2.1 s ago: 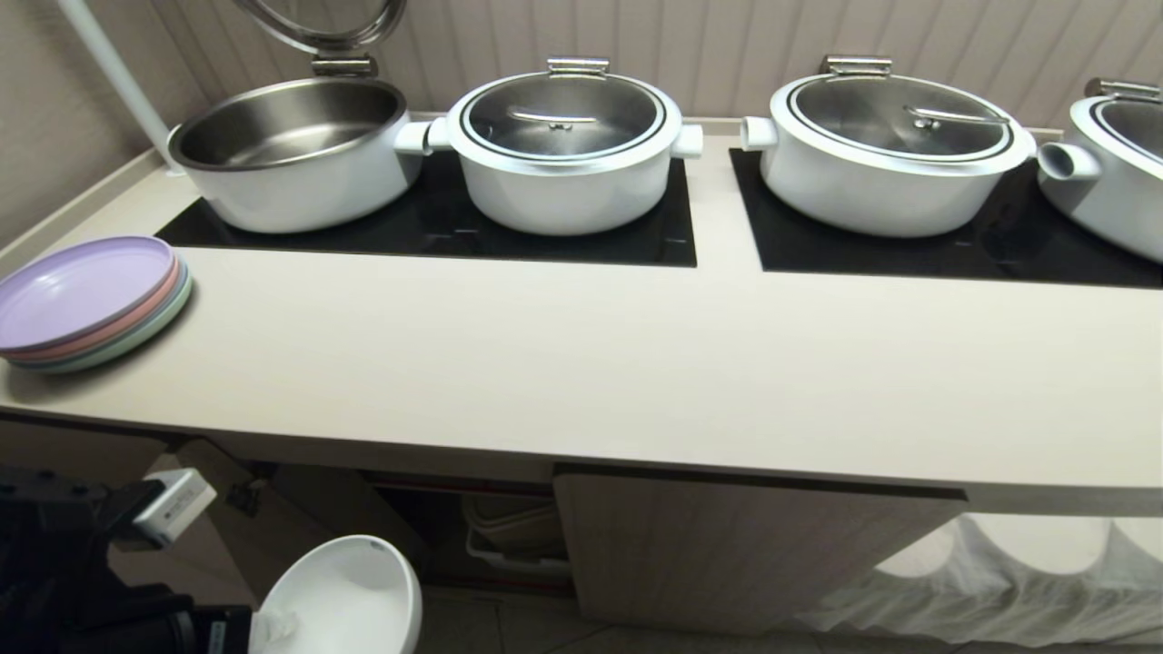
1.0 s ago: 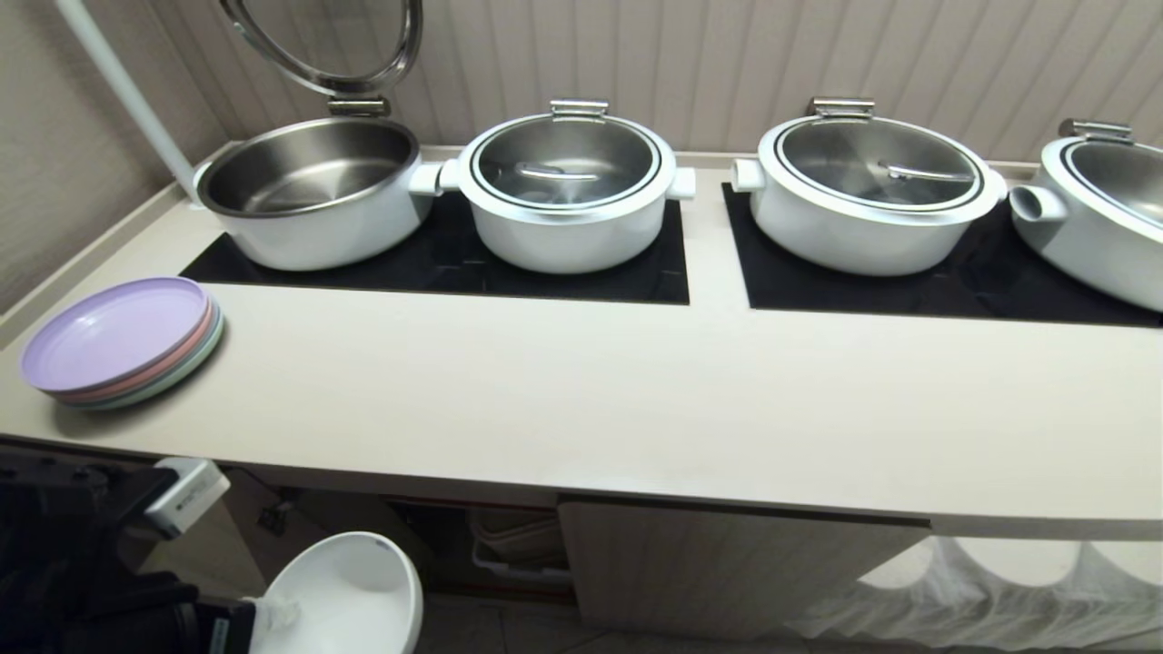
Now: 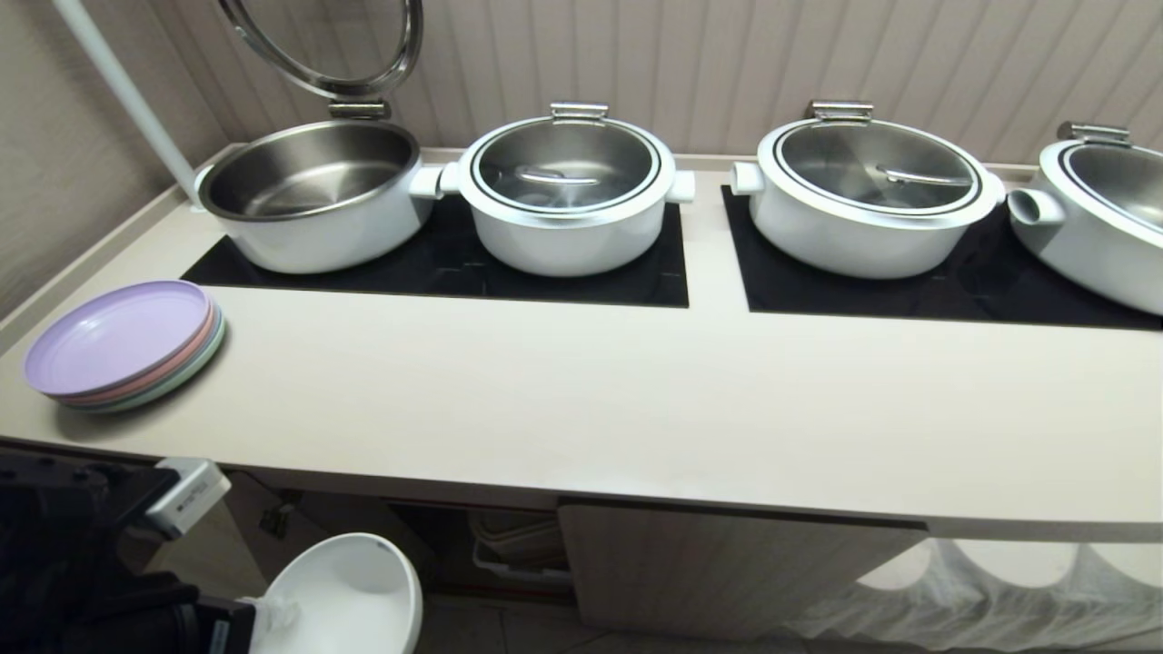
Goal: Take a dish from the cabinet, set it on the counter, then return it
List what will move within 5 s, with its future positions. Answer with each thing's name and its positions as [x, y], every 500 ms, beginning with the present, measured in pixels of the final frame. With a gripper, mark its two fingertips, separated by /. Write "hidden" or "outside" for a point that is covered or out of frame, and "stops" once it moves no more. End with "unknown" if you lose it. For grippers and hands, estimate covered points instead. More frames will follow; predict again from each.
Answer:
white bowl: [336, 618] [329, 618] [326, 634] [324, 634] [324, 638] [325, 644] [325, 647] [325, 647] [326, 647] stops
robot's left gripper: [279, 591]/[283, 591] [270, 592]/[274, 592] [265, 609]/[269, 610] [264, 607]/[269, 608] [264, 613]/[268, 614] [263, 623]/[267, 624] [267, 623]/[271, 624] stops

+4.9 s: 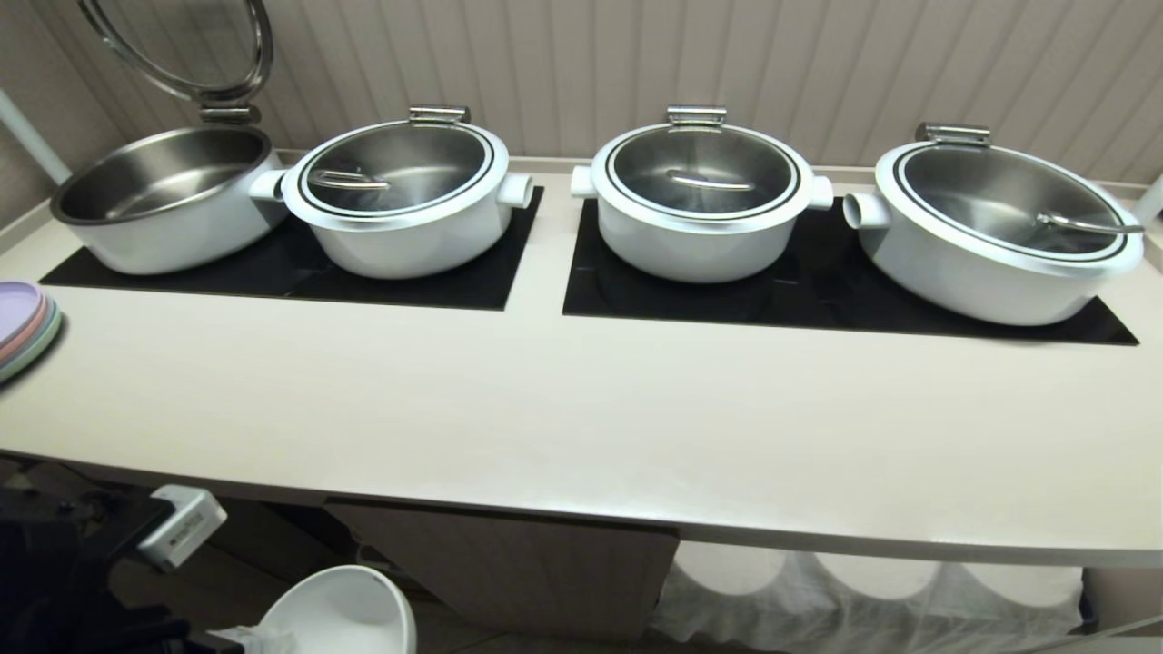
white bowl: [333, 643] [335, 625] [352, 581] [398, 506] [453, 433] [495, 396] [505, 396] [517, 394] stops
robot's left gripper: [273, 620]/[277, 620] [275, 607]/[279, 608] [298, 546]/[302, 547] [337, 480]/[341, 480] [403, 415]/[407, 415] [441, 393]/[445, 392] [451, 392]/[455, 391] [465, 386]/[468, 386] [460, 386]/[481, 385] [439, 383]/[500, 380] [427, 369]/[506, 366]

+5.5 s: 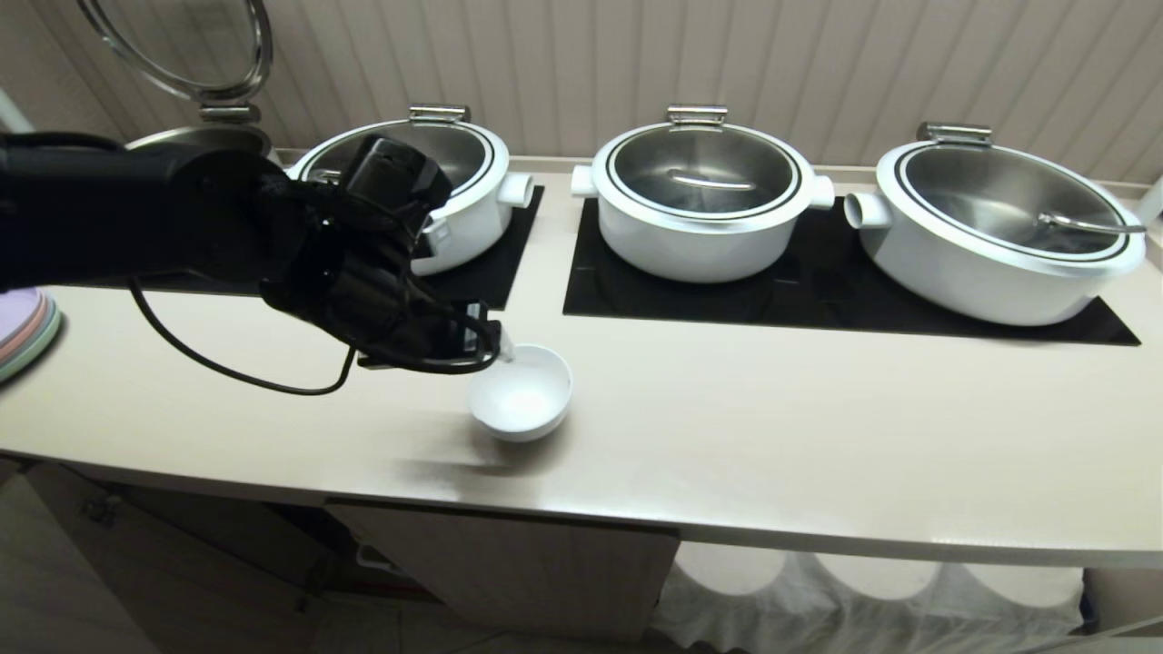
robot's left gripper: [414, 354]/[501, 348] [394, 353]/[471, 345] [373, 377]/[377, 376] [315, 394]/[318, 394] [205, 465]/[209, 465] [109, 562]/[113, 562] outside outside outside outside outside

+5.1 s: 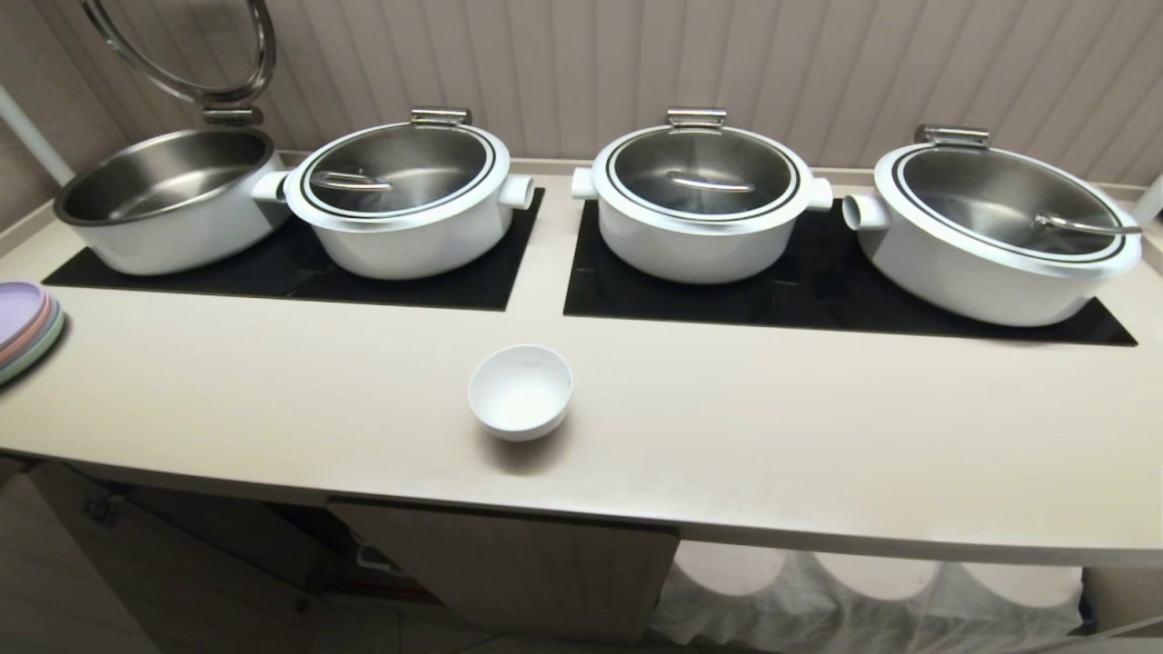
robot's left gripper: outside outside outside [131, 370]/[134, 370] [343, 291]/[346, 291] [422, 341]/[424, 341] [443, 366]/[445, 366] [432, 363]/[474, 367] [421, 357]/[488, 365] [425, 366]/[499, 378] [435, 383]/[511, 397]

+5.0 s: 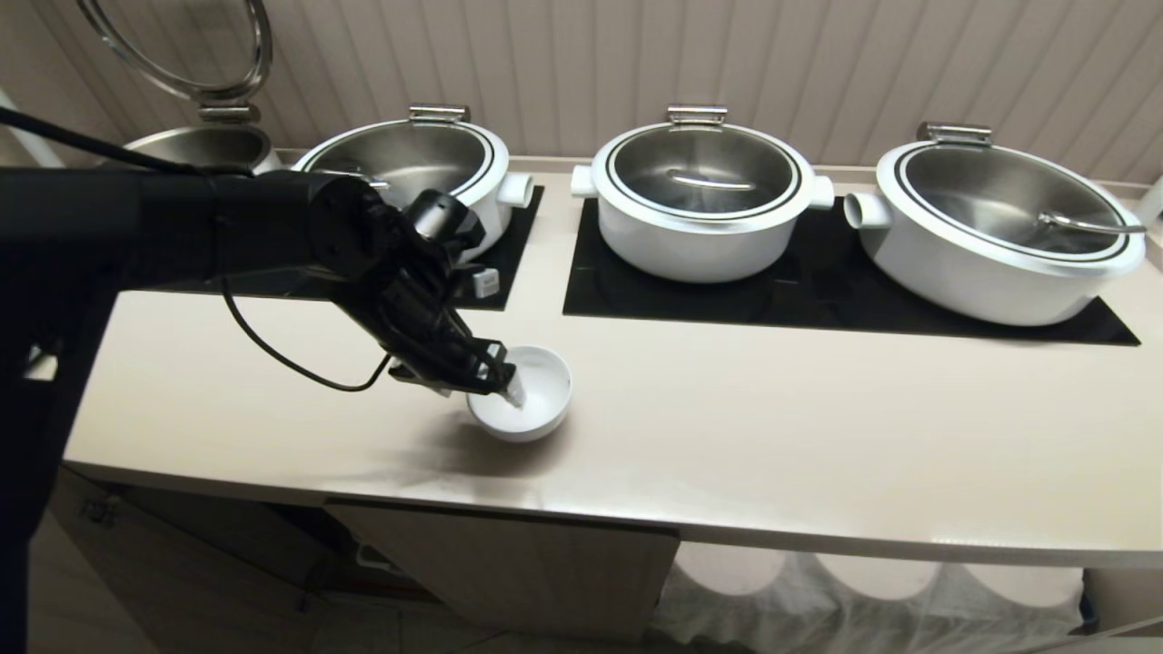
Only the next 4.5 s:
white bowl: [520, 392] [520, 392] [520, 392] [520, 393] [523, 407] [521, 416] [511, 430] [487, 451] [439, 494] [391, 538]
robot's left gripper: [435, 383]/[511, 397] [435, 393]/[512, 407] [437, 398]/[513, 413] [444, 401]/[510, 414] [472, 406]/[484, 408] [469, 405]/[478, 407] [460, 424]/[468, 424] [441, 440]/[450, 440] [412, 457]/[422, 456] [350, 514]/[361, 513]

